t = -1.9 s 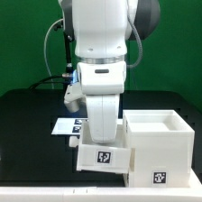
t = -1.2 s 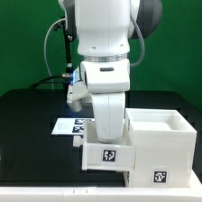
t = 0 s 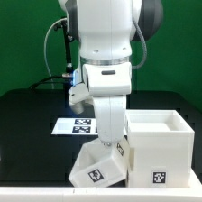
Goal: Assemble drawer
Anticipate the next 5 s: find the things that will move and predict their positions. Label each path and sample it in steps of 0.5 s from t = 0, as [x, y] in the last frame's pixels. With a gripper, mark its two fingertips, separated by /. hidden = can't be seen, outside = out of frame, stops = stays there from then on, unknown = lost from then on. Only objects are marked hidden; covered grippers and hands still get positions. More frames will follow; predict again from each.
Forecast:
small white drawer with knob: [99, 164] [99, 164] [97, 165] [94, 166] [92, 166] [91, 162] [91, 158] [91, 154] [89, 153] [91, 146] [95, 141]
gripper: [108, 142]/[107, 139] [109, 149]/[106, 133] [108, 149]/[106, 133] [101, 156]/[106, 136] [86, 165]/[86, 144] [84, 164]/[83, 147] [79, 157]/[79, 153] [74, 138]/[74, 136] [72, 136]/[72, 134] [75, 133]/[75, 131] [74, 128]/[74, 126]

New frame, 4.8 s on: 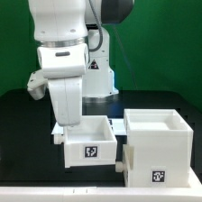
small white drawer with knob: [89, 141] [103, 142] [104, 146] [104, 151] [90, 156] [64, 165] [48, 170] [45, 169] stops
gripper: [71, 127]/[71, 125] [84, 126]/[84, 125] [82, 128]/[82, 126] [91, 128]/[90, 127] [87, 129]/[87, 127] [46, 149]/[46, 147] [42, 152]/[44, 146] [34, 159]/[43, 144] [37, 161]/[44, 145] [36, 168]/[39, 152] [36, 163]/[38, 156]

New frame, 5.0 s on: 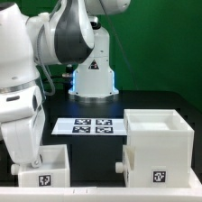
small white drawer with knob: [44, 169] [42, 167] [67, 142] [93, 143] [95, 145] [103, 145] [109, 145] [113, 146] [120, 147] [126, 147] [129, 147]
gripper: [36, 163]/[38, 156] [37, 160]/[37, 159] [59, 138]/[59, 137] [84, 136]/[84, 135] [82, 139]/[82, 138] [91, 138]/[91, 137] [97, 138]/[97, 137] [97, 141]/[97, 140] [108, 141]/[108, 140] [116, 141]/[116, 140] [114, 130]/[112, 119]

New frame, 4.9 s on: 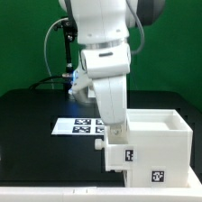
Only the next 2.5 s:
small white drawer with knob: [129, 147] [129, 147] [129, 147] [143, 146] [149, 146] [151, 146]
gripper: [116, 136]/[114, 124] [98, 135]/[98, 121] [89, 157]/[91, 139] [114, 154]/[114, 138] [118, 155]/[117, 139] [115, 159]/[114, 142]

